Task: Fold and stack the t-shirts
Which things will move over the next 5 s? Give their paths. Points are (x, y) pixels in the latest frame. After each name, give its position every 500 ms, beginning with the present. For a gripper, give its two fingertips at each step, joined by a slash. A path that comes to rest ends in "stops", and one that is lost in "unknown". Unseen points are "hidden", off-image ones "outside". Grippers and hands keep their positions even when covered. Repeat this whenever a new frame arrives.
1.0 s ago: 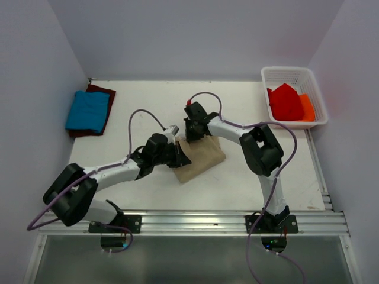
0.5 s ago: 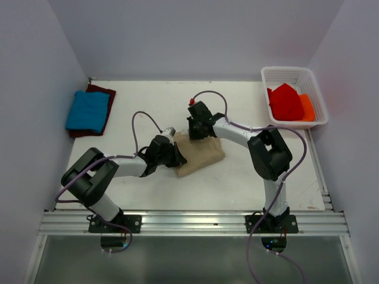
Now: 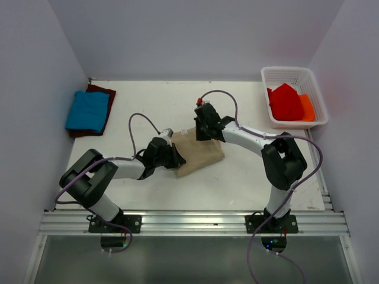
tan t-shirt: (197, 151) (191, 151) (190, 151) (190, 151) (191, 150) (187, 147) (149, 120) (111, 88) (92, 86) (94, 111) (94, 112)
robot's left gripper: (185, 161)/(185, 161) (178, 162)/(181, 161) (156, 162)/(172, 157) (172, 153)/(184, 149) (185, 153)/(187, 152) (182, 155)/(183, 155) (159, 123)/(159, 123) (105, 79)/(106, 79) (87, 97)/(87, 97) (91, 120)/(91, 119) (72, 117)/(74, 101)
robot's right gripper: (198, 137)/(198, 137) (202, 148)/(202, 148) (201, 148)/(201, 148) (201, 148)/(201, 148) (201, 148)/(201, 148) (196, 152)/(202, 151) (204, 146)/(214, 143) (210, 162)/(220, 160) (214, 166)/(224, 163) stops

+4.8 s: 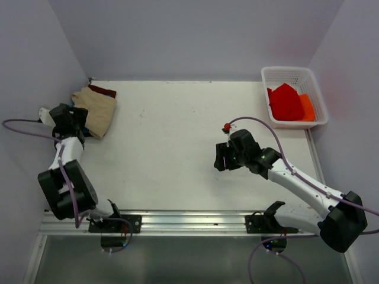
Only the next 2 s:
robot's left gripper: (80, 124)/(83, 109) (81, 99)/(81, 99) (93, 120)/(93, 120) (104, 102)/(112, 91) (151, 129)/(165, 133)
robot's right gripper: (215, 165)/(225, 162) (219, 164)/(221, 164) (222, 162)/(223, 162) (215, 163)/(234, 159) (224, 153)/(245, 150)

